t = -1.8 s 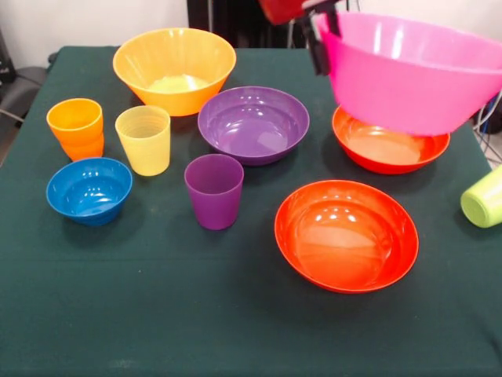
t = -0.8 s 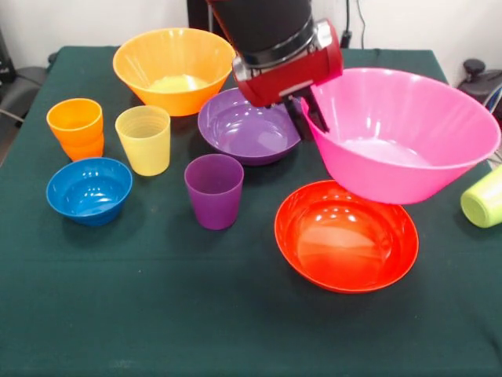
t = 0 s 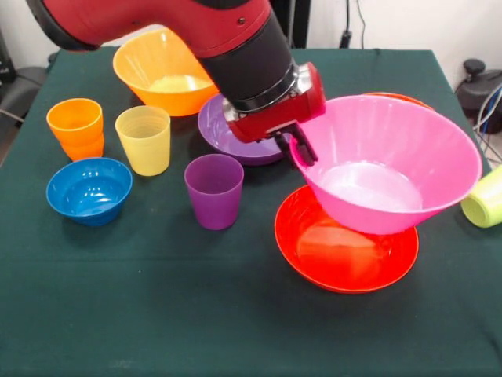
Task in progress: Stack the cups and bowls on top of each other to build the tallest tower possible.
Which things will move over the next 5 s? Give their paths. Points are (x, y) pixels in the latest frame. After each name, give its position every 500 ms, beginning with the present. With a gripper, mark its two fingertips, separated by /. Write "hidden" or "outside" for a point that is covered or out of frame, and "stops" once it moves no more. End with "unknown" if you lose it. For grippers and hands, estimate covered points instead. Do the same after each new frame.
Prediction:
large pink bowl: (385, 163) (358, 179) (366, 184) (367, 193) (366, 205) (355, 219) stops
gripper: (310, 164)/(310, 164) (282, 180)/(282, 180) (294, 185)/(294, 185) (299, 187)/(299, 187) (302, 188)/(294, 191) (311, 184)/(281, 194) (298, 164)/(264, 175) (292, 84)/(252, 96) (320, 16)/(275, 33) (303, 33)/(262, 49) (272, 42)/(234, 56)

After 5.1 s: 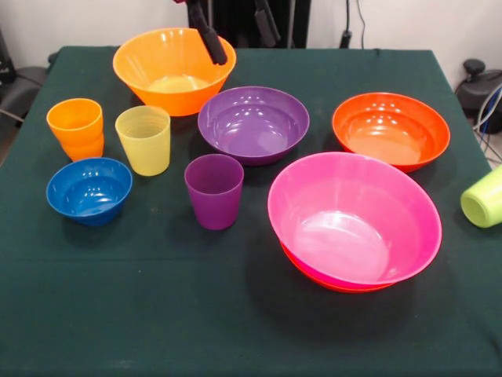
gripper: (275, 42)/(236, 56) (230, 25)/(193, 36) (203, 39)/(168, 48) (249, 58)/(215, 68) (318, 50)/(284, 61) (358, 46)/(327, 58) (390, 54)/(361, 67) (378, 59)/(350, 72) (368, 80)/(339, 92) (362, 94)/(335, 106) (365, 100)/(340, 112)

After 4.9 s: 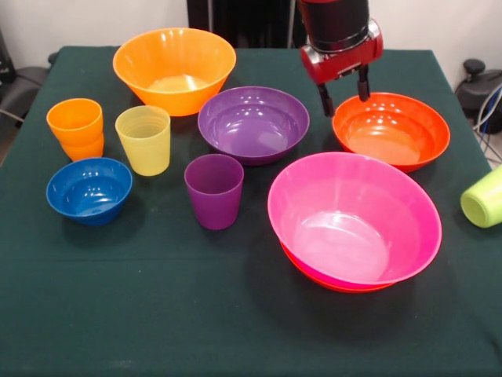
shallow dark orange bowl: (391, 133) (391, 131) (390, 129) (383, 125) (376, 128) (371, 129) stops
gripper: (365, 100)/(339, 111) (369, 108)/(344, 119) (364, 114)/(340, 125) (357, 118)/(334, 128) (355, 122)/(331, 133) (330, 97)/(304, 107) (310, 84)/(283, 94) (318, 84)/(291, 94) (335, 85)/(309, 95) (345, 100)/(320, 111) (346, 126)/(320, 136)

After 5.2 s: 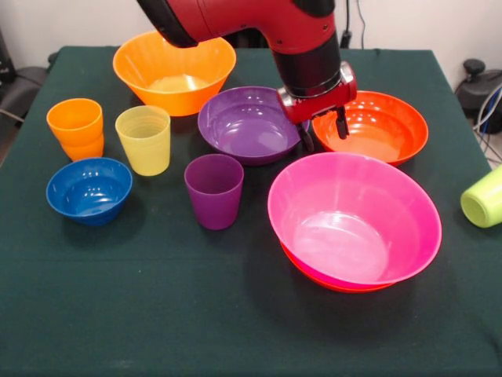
shallow dark orange bowl: (370, 130) (370, 130) (370, 130) (372, 129) (375, 129) (378, 128) (376, 128) (368, 123) (363, 105) (377, 90) (395, 76)
gripper: (343, 136)/(318, 146) (343, 138)/(318, 148) (344, 138)/(318, 148) (350, 138)/(325, 149) (346, 148)/(335, 153) (340, 150)/(340, 150) (340, 150)/(340, 150) (327, 132)/(327, 132) (312, 108)/(312, 108) (325, 94)/(325, 94) (344, 79)/(344, 79)

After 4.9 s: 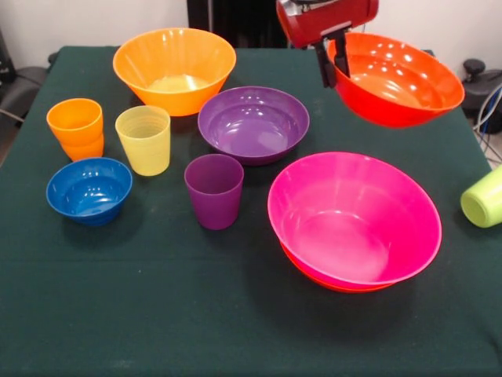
shallow dark orange bowl: (395, 80) (396, 60) (403, 58) (442, 86) (437, 123) (409, 179) (382, 205) (370, 220) (349, 226) stops
gripper: (343, 80)/(343, 80) (342, 63)/(342, 63) (347, 58)/(347, 58) (381, 88)/(381, 88) (373, 123)/(373, 123) (339, 182)/(339, 182) (312, 221)/(312, 221) (313, 231)/(313, 231) (333, 224)/(295, 238) (338, 224)/(300, 238) (341, 216)/(302, 231)

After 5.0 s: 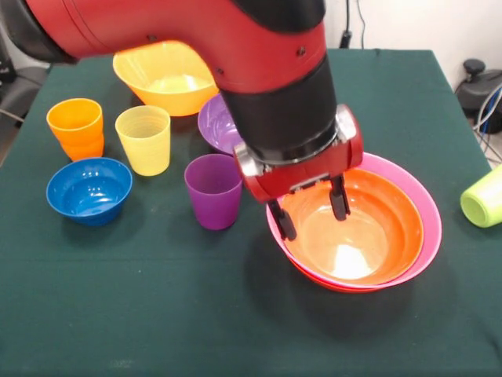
gripper: (341, 220)/(302, 235) (318, 139)/(275, 156) (230, 78)/(188, 92) (191, 100)/(155, 112) (227, 122)/(193, 135) (270, 132)/(238, 148) (293, 141)/(264, 158) (298, 144)/(269, 161) (296, 141)/(267, 158) (274, 129)/(243, 145) (267, 134)/(235, 148)

